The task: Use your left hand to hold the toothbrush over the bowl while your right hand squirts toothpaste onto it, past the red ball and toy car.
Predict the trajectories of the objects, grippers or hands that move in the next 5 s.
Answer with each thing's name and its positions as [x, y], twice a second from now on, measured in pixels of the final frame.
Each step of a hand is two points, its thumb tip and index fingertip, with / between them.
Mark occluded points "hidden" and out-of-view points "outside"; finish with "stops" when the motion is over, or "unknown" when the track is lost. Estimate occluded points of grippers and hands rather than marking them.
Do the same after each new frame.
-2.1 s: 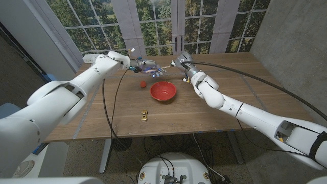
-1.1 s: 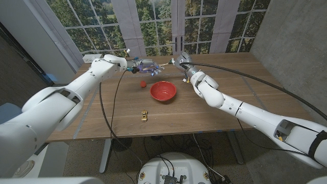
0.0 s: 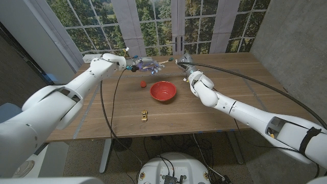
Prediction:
white toothpaste tube: [184, 66] [187, 64] [188, 62] [190, 60] [190, 60] [193, 60] [198, 63] [203, 66] [207, 69] [210, 72] [211, 75]
right robot hand: [179, 63]/[182, 59] [184, 61]/[188, 57] [186, 59]/[189, 55] [188, 58]/[191, 54] [188, 57]/[191, 53] [191, 58]/[194, 54] [196, 60]/[200, 56] [201, 63]/[205, 59] [205, 66]/[209, 62] [207, 70]/[211, 65] [208, 73]/[212, 68]

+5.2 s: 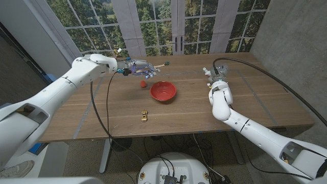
wooden toothbrush: [153, 68] [154, 69] [155, 69] [157, 69] [158, 69] [159, 69] [162, 70] [165, 72] [168, 74] [170, 77] [170, 80]
white toothpaste tube: [212, 76] [211, 80] [210, 84] stops
left robot hand: [151, 67]/[159, 71] [152, 68]/[160, 72] [153, 69]/[161, 73] [155, 69]/[163, 73] [157, 69]/[165, 73] [158, 69]/[166, 73] [160, 70]/[168, 75] [163, 72]/[171, 77] [166, 74]/[173, 80] [168, 76]/[175, 82] [169, 79]/[175, 85]
right robot hand: [208, 74]/[213, 69] [207, 74]/[213, 68] [206, 73]/[213, 67] [207, 66]/[214, 63] [208, 60]/[213, 58] [208, 57]/[210, 54] [209, 56]/[210, 52] [210, 53]/[211, 50] [211, 52]/[212, 48] [213, 51]/[214, 46] [214, 51]/[215, 46]

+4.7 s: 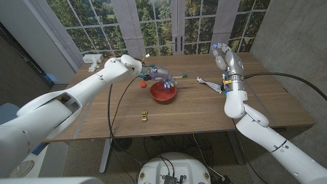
wooden toothbrush: [171, 78] [170, 81] [167, 82] [166, 84] [169, 89] stops
left robot hand: [169, 77]/[176, 83] [168, 80]/[175, 86] [166, 82]/[173, 87] [165, 83]/[171, 89] [166, 82]/[171, 88] [168, 81]/[171, 86] [169, 78]/[169, 83] [166, 72]/[167, 78] [161, 65]/[164, 74] [155, 59]/[159, 68] [148, 55]/[153, 63]
right robot hand: [214, 51]/[215, 46] [214, 51]/[215, 46] [213, 50]/[213, 46] [211, 50]/[210, 47] [208, 50]/[207, 47] [206, 51]/[204, 48] [205, 52]/[203, 49] [205, 53]/[203, 50] [205, 58]/[202, 50] [203, 60]/[201, 50] [202, 61]/[200, 51]

